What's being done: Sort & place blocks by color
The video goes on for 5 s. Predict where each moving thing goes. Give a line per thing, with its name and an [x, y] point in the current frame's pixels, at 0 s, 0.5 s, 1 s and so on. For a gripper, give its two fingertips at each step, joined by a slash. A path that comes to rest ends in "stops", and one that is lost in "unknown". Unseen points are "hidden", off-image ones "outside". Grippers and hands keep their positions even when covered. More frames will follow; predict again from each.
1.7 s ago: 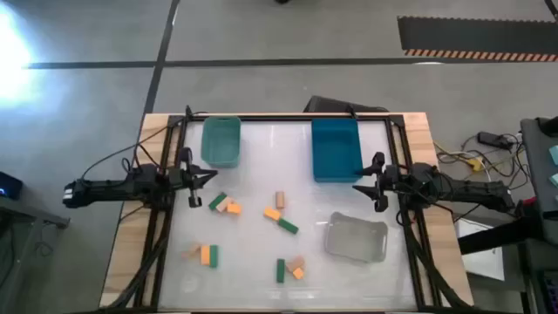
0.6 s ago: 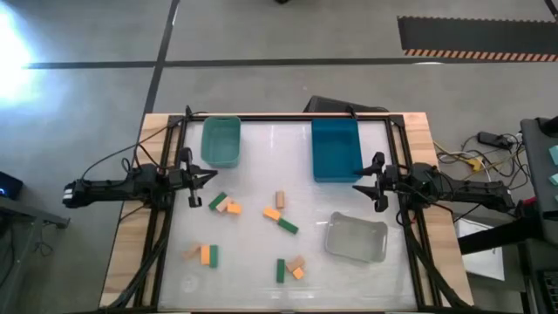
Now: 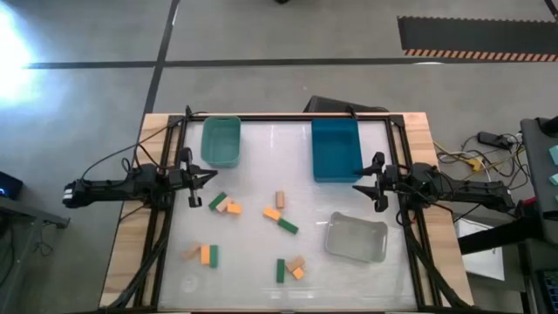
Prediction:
robot's left gripper: [219, 174]/[219, 174] [219, 174]/[219, 174] [219, 174]/[219, 174] [219, 174]/[219, 174] [216, 172]/[216, 172] [208, 160]/[208, 160] [214, 159]/[214, 159] [214, 155]/[214, 155] [211, 153]/[211, 153] [212, 153]/[212, 153] [216, 157]/[216, 157]
robot's right gripper: [350, 188]/[350, 175] [350, 188]/[350, 175] [350, 188]/[350, 175] [350, 188]/[350, 175] [352, 183]/[351, 172] [353, 182]/[352, 170] [353, 172]/[354, 161] [362, 146]/[367, 141] [353, 145]/[356, 139] [321, 142]/[328, 136] [293, 152]/[303, 146]

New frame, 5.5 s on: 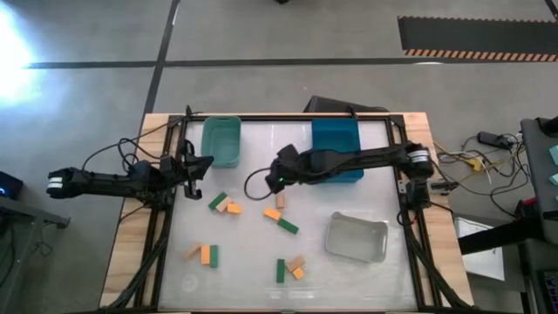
wooden cylinder block: [280, 200] hidden hidden hidden hidden hidden hidden hidden [338, 149] hidden hidden
robot's left gripper: [217, 159]/[217, 159] [216, 159]/[216, 159] [211, 156]/[211, 156] [212, 157]/[212, 157] [212, 157]/[212, 157] [212, 157]/[212, 157] [212, 157]/[212, 157] [212, 156]/[212, 156] [212, 153]/[212, 153] [218, 156]/[218, 156] [239, 162]/[239, 162]
robot's right gripper: [280, 172]/[290, 165] [275, 192]/[285, 185] [275, 201]/[285, 195] [277, 200]/[283, 197] [284, 175]/[290, 171] [320, 148]/[326, 144] [327, 144]/[333, 142] [329, 146]/[339, 143] [327, 146]/[337, 141] [320, 169]/[326, 160] [321, 181]/[322, 169]

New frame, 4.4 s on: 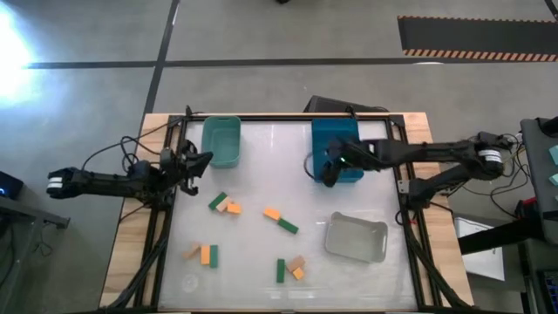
robot's left gripper: [217, 155]/[217, 156] [231, 159]/[231, 159] [251, 183]/[251, 183] [233, 210]/[233, 210] [233, 208]/[233, 213] [238, 201]/[238, 212] [235, 203]/[235, 213] [235, 205]/[235, 213] [235, 206]/[235, 212] [245, 192]/[244, 199] [235, 145]/[236, 152]
robot's right gripper: [321, 164]/[327, 156] [320, 181]/[321, 170] [324, 179]/[325, 167] stops

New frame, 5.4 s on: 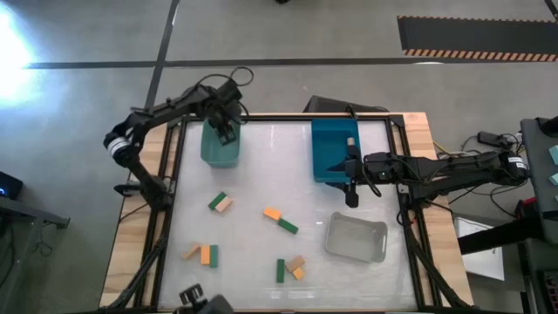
robot's left gripper: [223, 123]/[226, 129] [222, 131]/[225, 136] [222, 134]/[225, 139] [221, 132]/[225, 140] [220, 125]/[225, 134] [240, 139]/[246, 149] [244, 183]/[249, 194] [221, 196]/[227, 205] [223, 200]/[229, 209] [228, 200]/[235, 209] [231, 201]/[238, 210]

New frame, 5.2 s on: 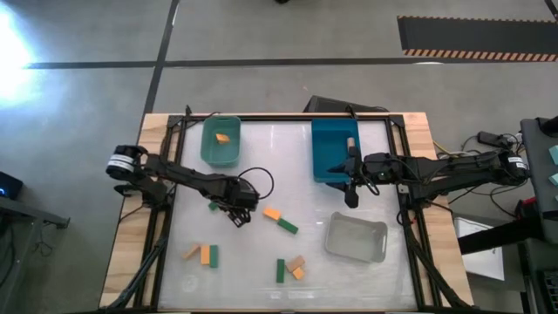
wooden rectangular block: hidden hidden [262, 197] [279, 192] [295, 187] [296, 184] [297, 182] [297, 181] [299, 177] hidden [337, 147]
robot's left gripper: [229, 202]/[236, 211] [230, 206]/[235, 212] [250, 197]/[253, 203] [292, 186]/[293, 193] [296, 184]/[298, 191] [297, 181]/[299, 188] [297, 179]/[299, 186] [297, 179]/[299, 186] [294, 176]/[296, 190] [284, 176]/[287, 190] [284, 176]/[286, 190]
robot's right gripper: [326, 183]/[327, 172] [326, 183]/[328, 172] [322, 182]/[323, 170] [310, 188]/[310, 175] [302, 192]/[301, 179] [299, 188]/[299, 175] [296, 187]/[296, 174] [293, 185]/[293, 176] [294, 184]/[294, 176] [312, 152]/[315, 145] [327, 144]/[330, 138]

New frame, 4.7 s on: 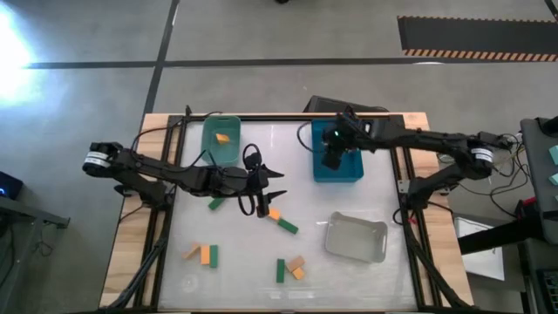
robot's left gripper: [284, 176]/[287, 190] [283, 175]/[285, 189] [281, 177]/[283, 191] [274, 181]/[277, 194] [271, 188]/[274, 200] [273, 188]/[276, 201] [268, 192]/[270, 205] [265, 188]/[266, 201] stops
robot's right gripper: [326, 144]/[329, 138] [328, 144]/[331, 139] [325, 145]/[330, 136] [323, 138]/[329, 129] [316, 170]/[320, 159] [297, 204]/[300, 191] [284, 232]/[287, 219] [284, 231]/[288, 220] [283, 229]/[288, 218] stops

